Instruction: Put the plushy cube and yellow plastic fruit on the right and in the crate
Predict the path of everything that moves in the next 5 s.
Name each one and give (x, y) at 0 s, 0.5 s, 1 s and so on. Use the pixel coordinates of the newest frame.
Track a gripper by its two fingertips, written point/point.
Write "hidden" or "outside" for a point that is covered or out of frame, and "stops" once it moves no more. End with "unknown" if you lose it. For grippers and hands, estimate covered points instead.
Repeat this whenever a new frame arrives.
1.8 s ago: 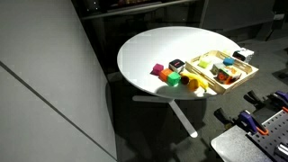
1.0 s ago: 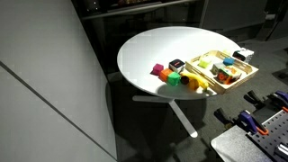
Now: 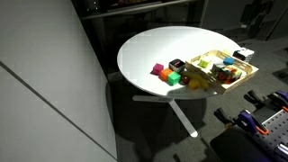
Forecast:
black and white plush cube: (243, 55) (243, 55) (243, 55) (243, 55) (243, 55) (243, 55) (243, 55) (244, 56) (246, 54) (247, 46) (237, 46)
black robot gripper: (243, 32)/(258, 28) (239, 36)/(255, 30) (236, 37)/(252, 32) (239, 42)/(253, 37) (241, 47)/(254, 42) (241, 51)/(253, 46) (240, 55)/(251, 51) (242, 56)/(250, 52) (244, 54)/(251, 50) (246, 44)/(253, 41) (236, 45)/(243, 42)

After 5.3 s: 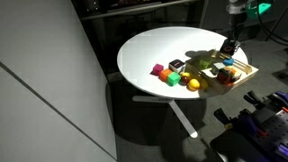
black and white plush cube: (230, 47) (228, 51) (225, 53) (221, 55) (218, 56) stops
black robot gripper: (230, 46)/(237, 43) (227, 47)/(235, 44) (228, 44)/(239, 41) (230, 42)/(244, 37) (232, 39)/(248, 34) (234, 43)/(249, 37) (233, 46)/(246, 40) (229, 48)/(242, 43) (227, 49)/(239, 44) (226, 49)/(238, 44) (224, 50)/(236, 45)

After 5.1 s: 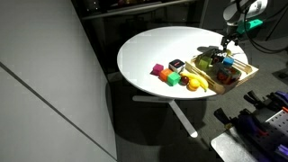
yellow plastic lemon: (227, 53) (227, 53) (228, 53) (229, 53) (230, 52) (229, 49) (227, 45) (226, 43) (226, 45) (226, 48) (226, 52)
black robot gripper: (224, 50)/(236, 45) (224, 51)/(236, 46) (224, 51)/(236, 47) (224, 52)/(235, 48) (225, 53)/(234, 50) (224, 50)/(233, 47) (224, 48)/(232, 44) (223, 46)/(231, 42) (223, 49)/(230, 44) (223, 51)/(231, 46) (224, 54)/(231, 48)

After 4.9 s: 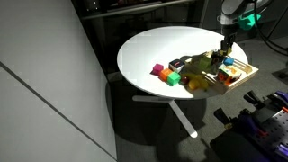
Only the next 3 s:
yellow plastic lemon: (226, 51) (226, 57) (225, 63) stops
black robot gripper: (224, 54)/(231, 49) (224, 54)/(232, 48) (224, 54)/(233, 46) (223, 50)/(235, 43) (223, 47)/(238, 39) (230, 44)/(246, 37) (237, 39)/(252, 33)

